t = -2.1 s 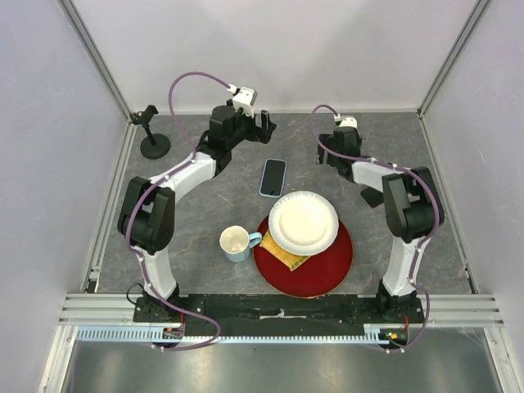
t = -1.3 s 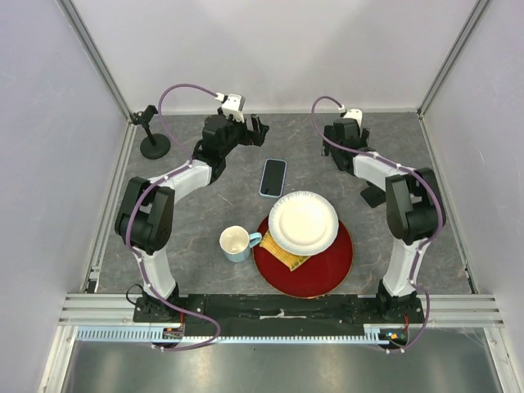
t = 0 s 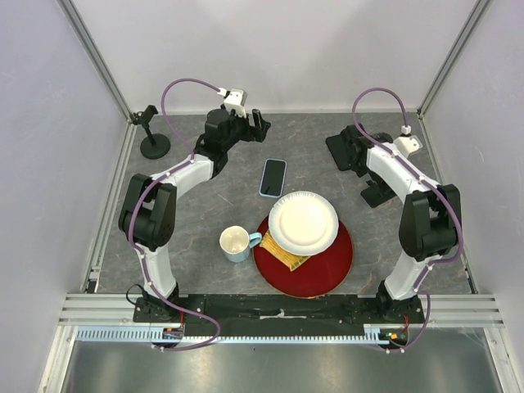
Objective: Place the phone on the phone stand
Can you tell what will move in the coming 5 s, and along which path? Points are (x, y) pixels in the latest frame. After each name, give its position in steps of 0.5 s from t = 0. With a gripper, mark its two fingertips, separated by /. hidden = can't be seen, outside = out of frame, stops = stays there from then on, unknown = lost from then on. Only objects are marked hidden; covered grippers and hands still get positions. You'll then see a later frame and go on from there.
black folding phone stand: (379, 186) (379, 186) (379, 186) (379, 186) (376, 173) (360, 155) (331, 154) (315, 154) (316, 158) stops
robot's right gripper: (386, 163)/(399, 186) (388, 164)/(402, 186) (387, 164)/(401, 185) (389, 169)/(399, 184) (385, 165)/(401, 178) (370, 131)/(389, 140) (318, 131)/(338, 133) (311, 139)/(331, 141) (312, 143)/(331, 145) stops

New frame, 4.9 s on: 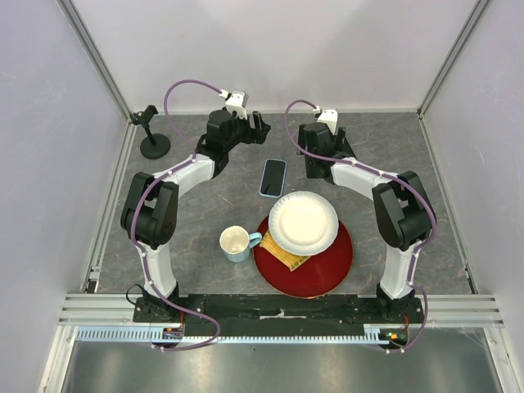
phone in light blue case: (273, 178) (273, 178) (273, 178) (273, 178) (273, 178) (273, 178) (273, 178) (272, 178) (268, 178) (265, 177) (264, 169)
robot's left gripper: (251, 123)/(269, 127) (244, 126)/(263, 128) (211, 131)/(231, 126) (208, 129)/(227, 124) (209, 129)/(228, 124) (210, 130)/(228, 124) (211, 130)/(229, 125) (211, 130)/(229, 125) (211, 130)/(229, 125) (214, 123)/(228, 119) (233, 125)/(240, 122)
robot's right gripper: (308, 142)/(334, 145) (313, 129)/(341, 133) (277, 130)/(304, 136) (256, 143)/(282, 147) (259, 165)/(284, 166) (265, 172)/(289, 173) (263, 173)/(287, 174) (262, 174)/(285, 173) (259, 174)/(279, 171) (261, 180)/(278, 170) (256, 170)/(264, 151)

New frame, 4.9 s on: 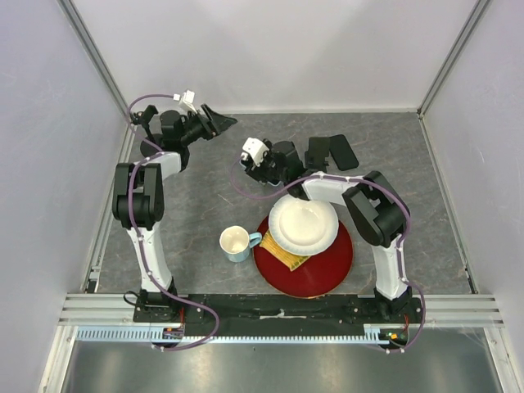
phone in light blue case: (262, 170) (271, 165) (269, 152) (267, 151) (253, 143) (239, 141) (238, 144) (243, 144) (247, 142) (252, 142) (257, 140)
robot's left gripper: (228, 124)/(236, 121) (253, 130)/(259, 132) (259, 146)/(264, 149) (267, 148)/(267, 148) (253, 141)/(253, 141) (227, 142)/(228, 142) (233, 149)/(233, 149) (236, 147)/(236, 147) (241, 145)/(241, 145) (246, 147)/(246, 147) (250, 147)/(250, 147)
robot's right gripper: (254, 170)/(265, 152) (268, 175)/(274, 155) (264, 161)/(273, 141) (262, 162)/(272, 142) (255, 154)/(271, 132) (240, 127)/(261, 124) (236, 132)/(247, 146) (238, 137)/(247, 155) (242, 135)/(249, 154) (246, 134)/(251, 154) (252, 133)/(254, 153)

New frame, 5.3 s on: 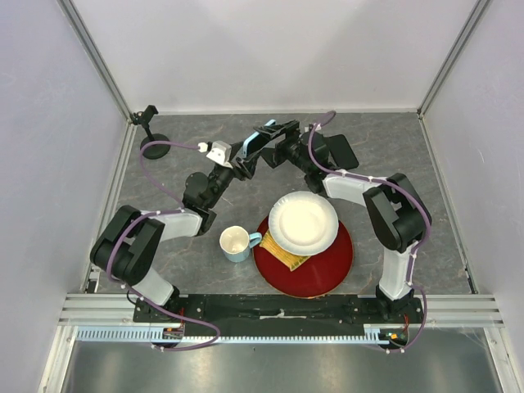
phone in light blue case: (260, 138) (280, 129) (301, 135) (319, 142) stops
robot's left gripper: (244, 142)/(260, 150) (218, 136)/(239, 140) (222, 125)/(237, 126) (231, 129)/(245, 130) (235, 128)/(248, 130) stops
robot's right gripper: (257, 128)/(258, 147) (274, 116)/(280, 129) (290, 131)/(313, 136) (317, 139)/(341, 141) (313, 143)/(336, 142) stops

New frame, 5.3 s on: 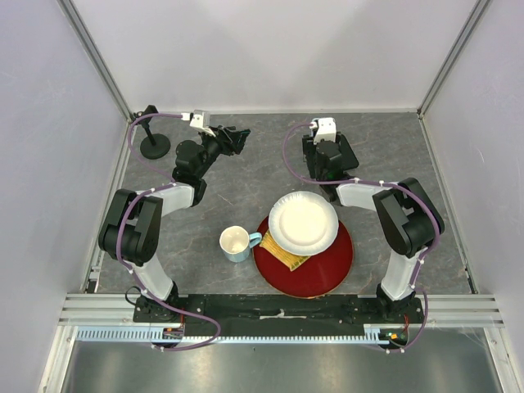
robot's left gripper: (236, 127)/(249, 129) (236, 127)/(249, 129) (237, 126)/(249, 128) (237, 126)/(249, 129) (238, 128)/(250, 130) (238, 128)/(250, 130) (238, 127)/(250, 129) (238, 127)/(250, 129) (227, 136)/(236, 134) (175, 163)/(190, 150) (147, 159)/(151, 138)
robot's right gripper: (311, 143)/(330, 141) (308, 140)/(335, 137) (320, 131)/(346, 130) (312, 145)/(333, 140) (308, 143)/(328, 141) (305, 143)/(326, 144) (305, 147)/(327, 145) (318, 129)/(344, 129) (298, 132)/(326, 127) (286, 143)/(311, 128) (293, 152)/(316, 133)

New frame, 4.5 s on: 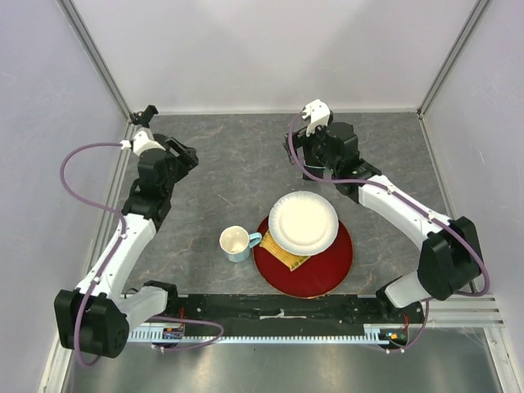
black round-base clamp stand: (151, 135) (151, 135) (151, 135) (152, 135) (152, 135) (153, 134) (157, 134) (168, 133) (202, 141) (237, 150) (247, 155)
robot's left gripper: (177, 162)/(193, 150) (147, 160)/(150, 138) (147, 145)/(147, 126) (139, 122)/(137, 106) (141, 124)/(139, 108) (145, 126)/(143, 112) (147, 120)/(146, 111) (170, 118)/(169, 110) (215, 124)/(214, 116) (241, 139)/(242, 132) (243, 145)/(244, 138)
robot's right gripper: (286, 143)/(310, 128) (293, 153)/(316, 133) (289, 151)/(312, 130) (289, 152)/(312, 130) (289, 152)/(312, 131) (289, 152)/(313, 131) (291, 150)/(315, 129) (294, 149)/(318, 128) stops

